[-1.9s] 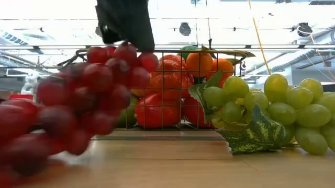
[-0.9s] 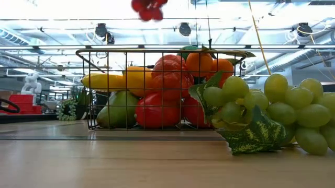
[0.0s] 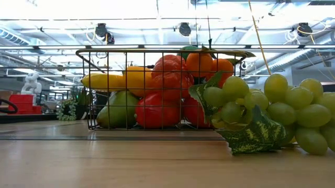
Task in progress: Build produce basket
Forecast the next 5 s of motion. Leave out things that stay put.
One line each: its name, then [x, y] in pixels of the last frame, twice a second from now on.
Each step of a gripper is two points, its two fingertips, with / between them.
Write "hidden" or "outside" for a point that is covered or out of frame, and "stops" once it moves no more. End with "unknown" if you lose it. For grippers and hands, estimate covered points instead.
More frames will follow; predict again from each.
red grape bunch: hidden hidden hidden hidden hidden hidden hidden hidden hidden [149, 3] [135, 26]
robot's left gripper: outside outside outside outside outside outside outside outside outside outside [143, 2]/[143, 2]

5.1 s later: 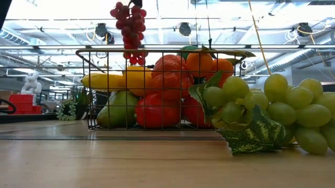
red grape bunch: [131, 31] [130, 52] [132, 64] [135, 68] stops
green grape bunch: [273, 113] [273, 113] [273, 113] [273, 113] [273, 113] [273, 113] [273, 113] [273, 113] [273, 113] [273, 113] [281, 114]
robot's left gripper: [140, 7]/[140, 7] [149, 36]/[149, 36] [160, 39]/[160, 39] [167, 39]/[170, 36] [164, 11]/outside outside outside outside outside outside outside
robot's right gripper: outside outside outside outside outside outside outside outside [229, 13]/[214, 33] [212, 68]/[183, 74] [226, 126]/[197, 122]

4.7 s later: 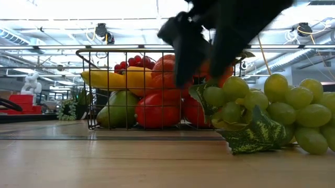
green grape bunch: [273, 113] [286, 115] [298, 114] [305, 101] [301, 70] hidden hidden hidden hidden hidden hidden
robot's right gripper: [206, 78]/[178, 87] [222, 126]/[200, 122] [242, 130]/[234, 129] [261, 112]/[261, 112] outside outside outside outside outside outside outside

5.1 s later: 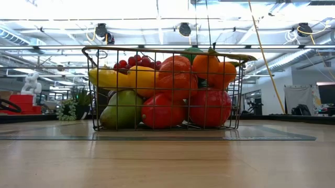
green grape bunch: hidden hidden hidden hidden hidden [180, 4] [147, 16] [145, 38] [143, 45] [136, 49] [119, 58]
robot's right gripper: outside outside outside outside outside outside outside [141, 9]/[141, 9] [148, 13]/[153, 23] outside outside

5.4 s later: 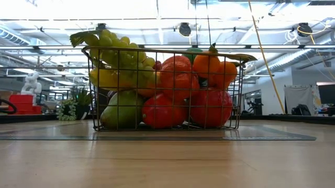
robot's left gripper: outside outside [108, 4]/[108, 3] [99, 27]/[99, 27] [96, 34]/[96, 34] [99, 30]/[99, 30] [99, 30]/[99, 30] [98, 30]/[98, 29] [87, 26]/[87, 26] [80, 43]/[80, 43] [78, 55]/[78, 55]
robot's right gripper: outside outside [248, 15]/[248, 15] [253, 38]/[253, 38] [258, 46]/[258, 46] [254, 44]/[254, 44] [256, 51]/[256, 51] [259, 58]/[259, 58] stops

